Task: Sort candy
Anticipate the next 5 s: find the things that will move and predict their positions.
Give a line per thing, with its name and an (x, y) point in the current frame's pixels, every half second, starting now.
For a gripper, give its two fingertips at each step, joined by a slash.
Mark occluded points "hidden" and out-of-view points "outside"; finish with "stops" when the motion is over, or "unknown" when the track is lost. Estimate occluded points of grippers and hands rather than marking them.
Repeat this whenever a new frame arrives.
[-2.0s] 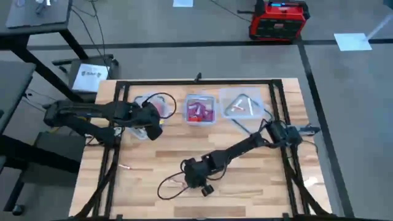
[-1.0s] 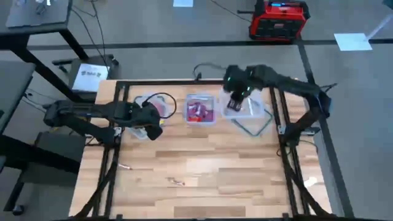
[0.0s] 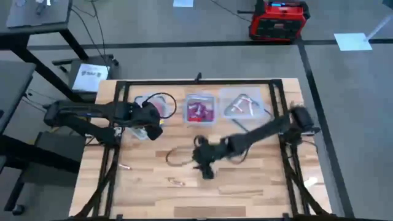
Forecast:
pink wrapped candy: (177, 182) (177, 182) (177, 182) hidden hidden hidden hidden (243, 100) stops
robot's left gripper: (151, 117)/(156, 123) (151, 117)/(156, 123) (151, 117)/(156, 123) (151, 117)/(156, 123) (151, 117)/(156, 123) (152, 118)/(157, 123) (146, 125)/(150, 131) (126, 153)/(127, 161) (124, 161)/(124, 169) (125, 167)/(124, 173) (132, 172)/(132, 172)
robot's right gripper: (193, 167)/(192, 158) (174, 186)/(174, 177) (177, 183)/(177, 179) (182, 177)/(182, 177) (214, 121)/(214, 120) (236, 98)/(239, 94) (229, 113)/(232, 104) (222, 143)/(222, 132) (220, 149)/(220, 138) stops

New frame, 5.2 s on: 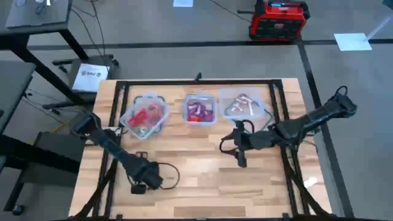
large clear plastic container: (241, 103) (241, 103) (241, 103) (241, 103) (241, 103) (241, 103) (241, 103) (241, 105) (241, 109) (241, 113) (233, 133)
pink wrapped candy: hidden hidden hidden (207, 147) (207, 146) (219, 130) hidden hidden hidden hidden hidden
robot's left gripper: (142, 174)/(142, 175) (183, 160)/(183, 161) (208, 152)/(208, 152) (211, 148)/(211, 149) (212, 145)/(212, 148) (186, 130)/(188, 133) (185, 133)/(186, 136) (185, 128)/(186, 132) (185, 125)/(186, 129) stops
robot's right gripper: (222, 151)/(221, 140) (225, 147)/(226, 136) (213, 152)/(213, 140) (210, 153)/(209, 144) (209, 148)/(209, 147) (226, 112)/(226, 111) (234, 95)/(238, 92) (237, 122)/(240, 113) (240, 120)/(242, 111) (241, 119)/(241, 119) (225, 169)/(225, 169)

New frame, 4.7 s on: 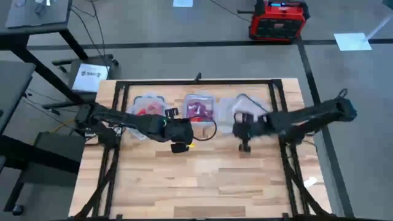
large clear plastic container: (241, 115) (228, 145) (223, 158) (223, 158) (223, 158) (223, 158) (223, 158) (220, 159) stops
large clear lid with blue seal: (249, 115) (249, 115) (249, 115) (249, 115) (249, 116) (248, 119) (247, 122) (243, 122) (239, 123) stops
robot's left gripper: (184, 125)/(185, 129) (184, 125)/(185, 129) (181, 125)/(182, 128) (173, 128)/(173, 131) (161, 125)/(162, 128) (159, 126)/(159, 129) (159, 126)/(160, 129) (161, 127)/(162, 130) stops
robot's right gripper: (235, 135)/(235, 135) (222, 175)/(222, 175) (246, 147)/(246, 139) (263, 134)/(261, 128) (251, 130)/(252, 124) (239, 132)/(241, 127) (249, 136)/(250, 130) (255, 144)/(255, 138) (241, 145)/(243, 139) (251, 145)/(250, 138) (253, 148)/(252, 142)

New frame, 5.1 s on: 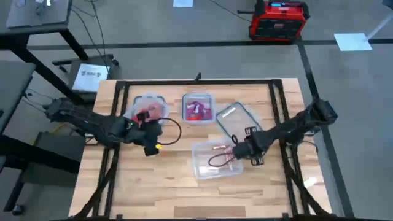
large clear plastic container: (217, 159) (218, 158) (219, 153) (216, 150) stops
large clear lid with blue seal: (239, 123) (239, 122) (240, 117) (245, 120) (245, 124) (240, 128) (239, 129) (238, 129) (239, 128) (243, 128) (220, 130)
robot's left gripper: (160, 129)/(161, 133) (160, 129)/(161, 133) (160, 129)/(161, 133) (160, 129)/(161, 133) (166, 130)/(167, 134) (200, 129)/(200, 132) (219, 125)/(219, 129) (224, 125)/(222, 131) (229, 128)/(229, 128) (226, 123)/(226, 123) (197, 133)/(197, 133)
robot's right gripper: (252, 150)/(251, 143) (251, 145)/(251, 138) (250, 137)/(250, 136) (250, 139)/(250, 139) (245, 140)/(245, 140) (242, 142)/(242, 142) (242, 143)/(242, 143) (241, 143)/(241, 143) (241, 143)/(241, 143) (256, 133)/(256, 133) (265, 141)/(265, 141)

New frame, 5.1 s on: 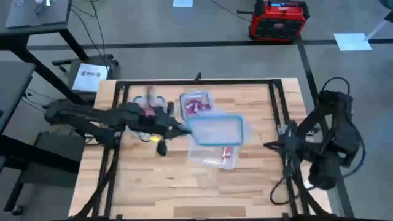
large clear lid with blue seal: (214, 130) (200, 104) (198, 104) (199, 105) (204, 106) (209, 107) (211, 118) (213, 128) (214, 134) (214, 135) (212, 137)
robot's left gripper: (191, 129)/(191, 129) (172, 114)/(172, 114) (171, 114)/(171, 114) (162, 111)/(162, 111) (178, 115)/(178, 115) (183, 117)/(182, 117) (188, 117)/(188, 122) (179, 112)/(181, 120) (172, 115)/(172, 123) (173, 121)/(172, 129) (181, 126)/(180, 130)
robot's right gripper: (264, 144)/(264, 144) (241, 143)/(242, 141) (224, 147)/(228, 135) (225, 144)/(227, 131) (232, 138)/(232, 125) (232, 130)/(232, 129) (234, 129)/(234, 129) (244, 139)/(244, 139) (242, 146)/(242, 146) stops

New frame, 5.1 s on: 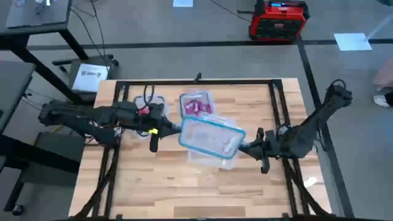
large clear plastic container: (214, 148) (214, 148) (214, 148) (214, 148) (215, 148) (216, 146) (218, 144) (218, 144) (218, 143) (218, 137) (217, 134)
large clear lid with blue seal: (212, 137) (211, 144) (212, 152) (214, 147) (215, 148) (216, 145) (216, 142) (214, 142) (215, 141) (217, 136) (217, 132)
pink wrapped candy: (229, 149) (229, 149) (229, 149) (229, 149) (230, 149) (231, 147) (231, 146) (231, 146) (231, 145) (232, 137) hidden
pink wrapped candy: (226, 150) (226, 150) (226, 150) (226, 150) (228, 150) (228, 149) (228, 147) (228, 147) (228, 146) (229, 138) hidden
pink wrapped candy: (222, 141) (222, 141) (222, 141) (222, 141) (223, 140) (224, 138) (225, 137) (225, 137) (225, 136) (224, 130) hidden
robot's left gripper: (181, 129)/(181, 129) (186, 142)/(186, 142) (187, 147)/(187, 147) (190, 138)/(190, 138) (192, 142)/(192, 142) (193, 134)/(193, 134) (193, 133)/(193, 133) (192, 131)/(192, 131) (195, 129)/(196, 129) (197, 126)/(197, 126) (197, 124)/(197, 124)
robot's right gripper: (239, 147)/(239, 147) (240, 153)/(240, 153) (238, 159)/(238, 159) (238, 156)/(238, 156) (240, 159)/(240, 159) (239, 156)/(240, 156) (240, 153)/(240, 153) (246, 150)/(248, 150) (246, 129)/(247, 126) (233, 138)/(234, 134) (213, 133)/(215, 129)

